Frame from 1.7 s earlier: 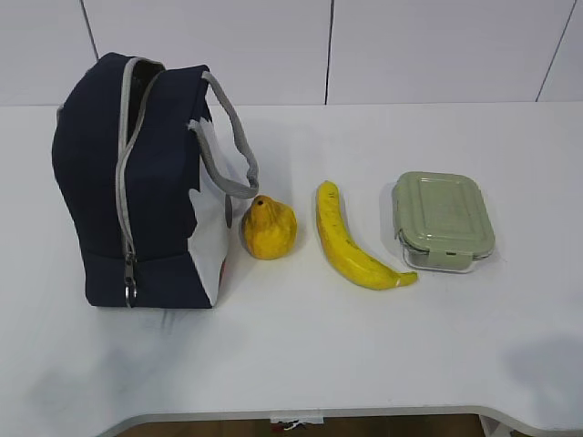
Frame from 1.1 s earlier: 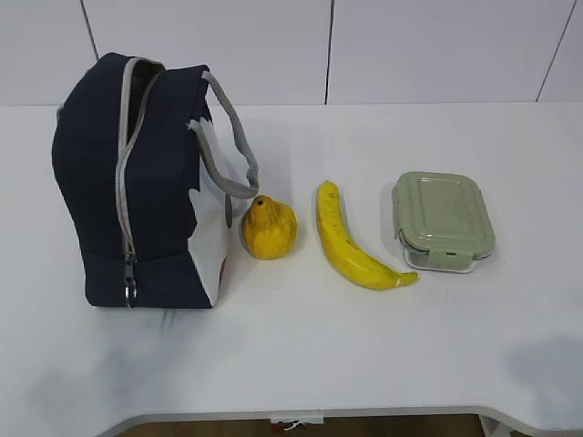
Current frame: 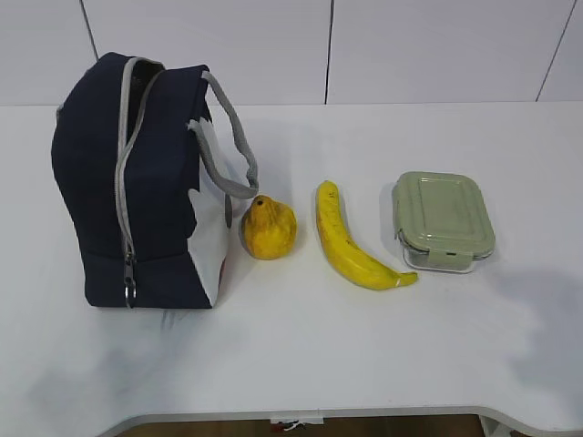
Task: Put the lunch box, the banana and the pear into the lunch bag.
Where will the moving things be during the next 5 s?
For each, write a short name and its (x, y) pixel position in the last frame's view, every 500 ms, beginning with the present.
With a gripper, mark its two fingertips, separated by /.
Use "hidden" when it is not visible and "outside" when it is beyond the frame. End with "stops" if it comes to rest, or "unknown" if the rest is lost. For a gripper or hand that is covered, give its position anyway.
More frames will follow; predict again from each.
robot's right gripper: outside outside outside (534, 182)/(573, 183) (530, 180)/(556, 192) (495, 192)/(510, 204) (523, 188)/(536, 200) (520, 176)/(537, 195) (499, 179)/(521, 211) (491, 196)/(511, 224) (483, 191)/(500, 218)

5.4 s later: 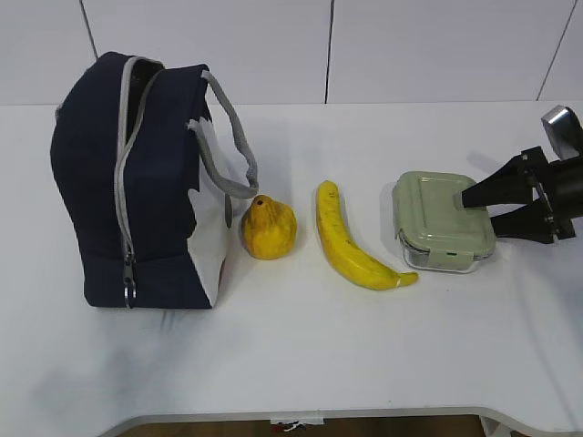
green-lidded lunch box: (444, 221) (444, 221) (444, 220) (443, 219) (443, 218) (440, 209) (434, 189) (383, 139) (320, 60) (252, 43) (224, 28)
robot's left gripper: outside outside outside outside outside outside outside outside outside outside/(7, 118) (37, 121)/(77, 115)
robot's right gripper: (466, 201)/(483, 227) (459, 211)/(477, 237) (460, 210)/(474, 232) (460, 209)/(472, 228) (460, 209)/(472, 229) (462, 204)/(474, 226) (460, 177)/(473, 199) (402, 127)/(415, 151) (351, 43)/(363, 72) (281, 15)/(298, 45) (255, 1)/(277, 30)

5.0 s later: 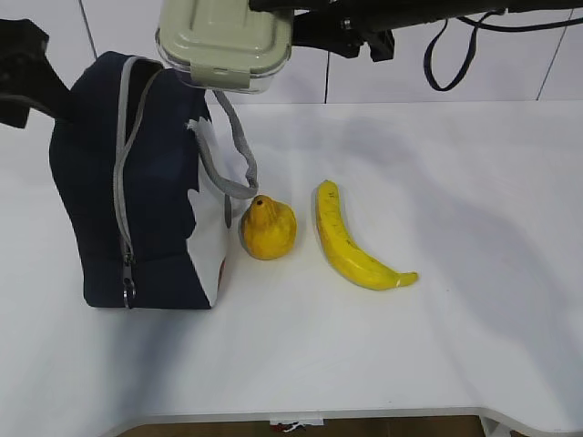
navy lunch bag: (143, 182) (145, 185) (132, 176) (127, 163) (138, 161) (160, 163) (167, 167) (157, 173) stops
green-lidded lunch box: (225, 26) (208, 42) (200, 55) (206, 105) (210, 136) (208, 144) (205, 158) (200, 178) stops
yellow pear: (269, 229) (269, 229) (277, 227) (290, 224) (291, 228) (286, 238) stops
robot's left gripper: (31, 116)/(71, 111) (87, 148)/(89, 148) (88, 94)/(89, 94) (89, 75)/(89, 75) (126, 60)/(127, 60) (155, 65)/(155, 64) (152, 83)/(152, 83) (139, 116)/(139, 116) (145, 131)/(145, 131) (141, 132)/(141, 132) (139, 133)/(139, 133)
robot's right gripper: (256, 3)/(278, 32) (240, 22)/(261, 52) (224, 20)/(245, 52) (237, 120)/(261, 140) (227, 88)/(250, 111) (222, 108)/(245, 128) (193, 149)/(216, 165) (199, 178)/(222, 192) (208, 176)/(232, 187) (208, 186)/(231, 197) (208, 188)/(231, 199)

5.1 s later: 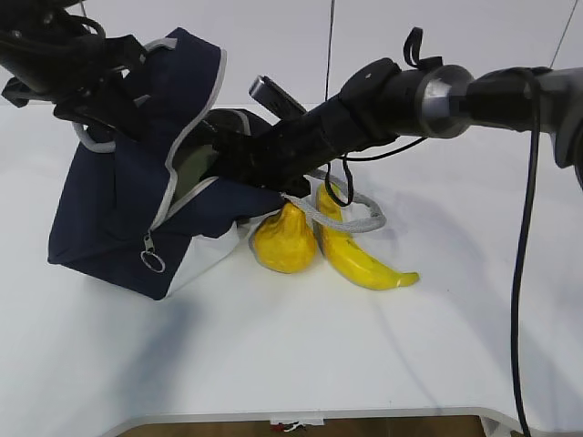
green-lidded lunch box: (199, 178) (195, 181) (189, 189) stops
robot's left gripper: (139, 133)/(139, 133) (137, 135)/(138, 134) (129, 142)/(129, 141) (125, 146)/(126, 146) (122, 147)/(123, 147) (118, 148)/(118, 148) (112, 149)/(112, 149) (111, 150)/(111, 150) (111, 152)/(111, 152) stops
robot's right gripper: (207, 187)/(232, 199) (214, 173)/(247, 181) (244, 131)/(279, 133) (198, 93)/(235, 109) (185, 83)/(222, 103) (187, 65)/(224, 86) (230, 5)/(270, 20) (346, 112)/(389, 107) (367, 194)/(408, 184) (354, 244)/(392, 235) (333, 245)/(370, 238)

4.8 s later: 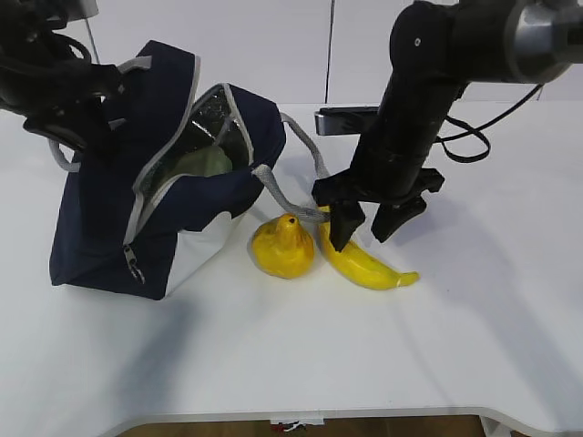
navy lunch bag: (158, 173) (158, 173) (158, 173) (160, 173) (166, 172) (172, 172) (173, 169) (173, 167) (173, 167) (166, 167) (150, 170)
green-lidded lunch box: (186, 191) (186, 191) (186, 191) (189, 191) (195, 192) (201, 192) (203, 193) (204, 193) (203, 193) (197, 194) (186, 192)
yellow banana: (352, 248) (356, 245) (373, 236) (353, 209) (298, 165) (244, 122) (213, 134) (200, 162) (193, 171) (181, 173) (163, 171)
robot's left gripper: (109, 154)/(109, 154) (109, 155)/(109, 155) (109, 155)/(109, 155) (114, 159)/(114, 159) (117, 160)/(117, 160) (130, 153)/(130, 153) (159, 112)/(159, 112) (163, 114)/(164, 114) (164, 116)/(164, 116) (137, 118)/(137, 118) (89, 118)/(89, 118)
robot's right gripper: (337, 243)/(375, 236) (330, 246)/(366, 239) (340, 259)/(362, 254) (364, 213)/(385, 206) (317, 104)/(342, 105) (216, 60)/(238, 75) (184, 101)/(204, 118) (183, 143)/(203, 156) (176, 157)/(207, 174) (203, 125)/(240, 136) (258, 110)/(302, 116)

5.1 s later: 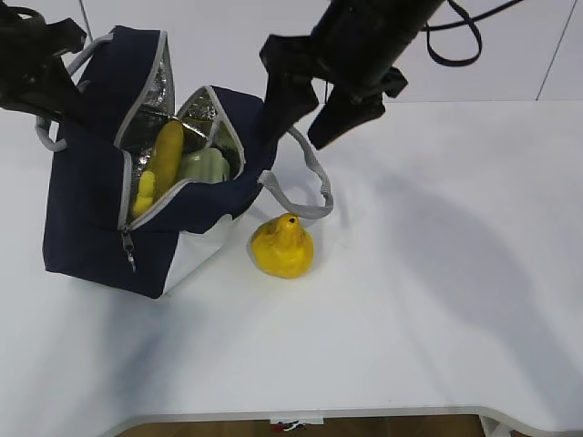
navy lunch bag: (148, 170) (147, 170) (145, 170) (145, 170) (145, 170) (145, 170) (145, 170) (146, 171) (150, 173) (161, 171) (164, 172)
yellow banana: (160, 171) (158, 171) (156, 171) (156, 170) (156, 170) (156, 170) (156, 170) (156, 170) (157, 172) (168, 176) (173, 175)
yellow pear: (282, 247) (282, 247) (282, 247) (282, 247) (282, 247) (283, 253) (304, 256) (306, 163) (248, 93) (208, 134) (211, 155)
robot's left gripper: (87, 119)/(87, 119) (82, 121)/(82, 121) (80, 123)/(80, 123) (79, 124)/(79, 123) (79, 124)/(79, 124) (78, 125)/(78, 124) (78, 125)/(78, 125) (77, 129)/(77, 129) (83, 137)/(83, 137) (100, 131)/(100, 131) (99, 133)/(100, 133)
robot's right gripper: (264, 130)/(308, 134) (283, 209)/(327, 208) (267, 215)/(310, 215) (264, 211)/(305, 210) (265, 229)/(305, 227) (279, 232)/(301, 230) (301, 241)/(321, 237) (309, 140)/(334, 142) (252, 63)/(276, 72) (213, 113)/(234, 122) (210, 94)/(257, 108)

